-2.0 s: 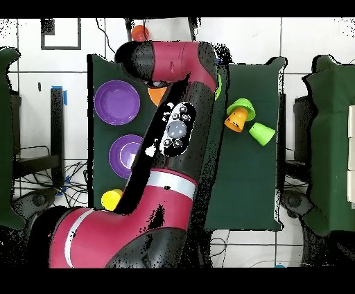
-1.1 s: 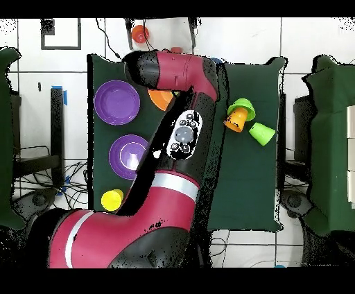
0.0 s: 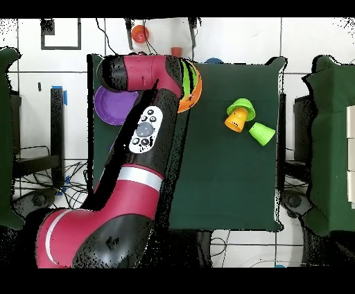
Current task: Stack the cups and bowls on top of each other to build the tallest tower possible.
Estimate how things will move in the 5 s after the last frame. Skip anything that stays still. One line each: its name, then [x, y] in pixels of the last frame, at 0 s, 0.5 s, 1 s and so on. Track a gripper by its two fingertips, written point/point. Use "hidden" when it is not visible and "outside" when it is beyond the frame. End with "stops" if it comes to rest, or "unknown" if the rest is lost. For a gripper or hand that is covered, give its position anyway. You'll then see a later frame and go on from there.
orange bowl: [175, 85] [175, 85] [175, 91] [184, 96] [198, 100] [204, 103] stops
large green bowl: [176, 82] [171, 89] [177, 92] [189, 95] [206, 99] [212, 102] [212, 102] [211, 102] [211, 103] [208, 103] [204, 101]
gripper: [161, 66]/[161, 66] [159, 75]/[159, 75] [166, 81]/[166, 81] [181, 83]/[181, 83] [199, 86]/[199, 86] [205, 90]/[205, 90] [205, 90]/[205, 90] [204, 90]/[204, 90] [202, 90]/[202, 90] [199, 91]/[199, 91] [193, 91]/[193, 91]

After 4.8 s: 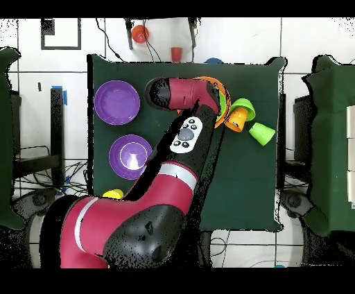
gripper: [195, 91]/[195, 91] [187, 88]/[194, 95] [188, 86]/[196, 93] [197, 83]/[204, 91] [217, 87]/[223, 98] [250, 90]/[254, 101] [242, 107]/[248, 116] [224, 119]/[233, 125] [220, 130]/[230, 135] [221, 140]/[230, 145] [215, 147]/[225, 150]

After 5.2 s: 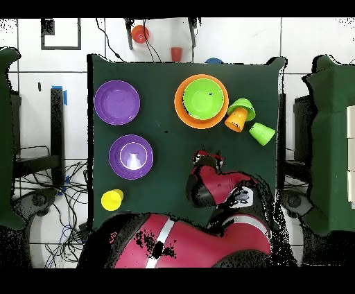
gripper: [206, 147]/[216, 149] [196, 147]/[206, 150] [186, 144]/[196, 148] [190, 144]/[200, 149] [189, 141]/[199, 146] [173, 142]/[184, 146] [160, 142]/[170, 146] [160, 142]/[170, 147] [165, 149]/[174, 154] [161, 150]/[170, 155] [156, 139]/[165, 145]

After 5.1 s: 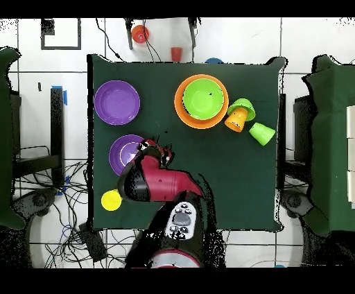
purple bowl: [131, 157] [131, 157] [131, 157] [131, 157] [131, 157] [133, 158] [137, 160] [142, 160] [145, 156] [148, 149] [163, 140]
gripper: [160, 136]/[169, 142] [174, 142]/[182, 150] [165, 152]/[174, 160] [160, 156]/[169, 162] [155, 158]/[164, 164] [148, 164]/[157, 169] [150, 165]/[158, 169] [154, 162]/[161, 166] [159, 161]/[164, 164] [169, 155]/[169, 156] [183, 150]/[183, 150]

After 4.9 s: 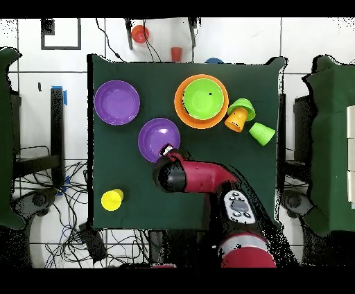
purple bowl: [159, 140] [172, 139] [171, 137] [166, 137] [167, 138] [179, 133] [187, 125] [200, 114] [207, 113] [203, 111] [196, 108]
gripper: [178, 150]/[178, 150] [188, 151]/[188, 151] [186, 149]/[186, 149] [179, 147]/[179, 147] [185, 151]/[185, 151] [198, 147]/[198, 147] [207, 138]/[207, 138] [222, 130]/[222, 130] [228, 130]/[228, 130] [224, 126]/[224, 126] [218, 122]/[218, 122]

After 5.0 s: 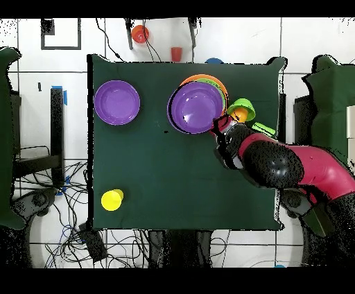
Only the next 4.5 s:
purple bowl: [196, 108] [200, 97] [210, 94] [220, 96] [222, 91] [220, 85] [215, 81] [210, 77] [205, 77] [205, 75]
gripper: [218, 122]/[218, 122] [223, 112]/[223, 112] [234, 108]/[234, 108] [244, 111]/[244, 111] [248, 104]/[248, 104] [245, 95]/[245, 95] [244, 91]/[244, 91] [239, 87]/[239, 87] [234, 87]/[234, 87] [233, 84]/[233, 84]

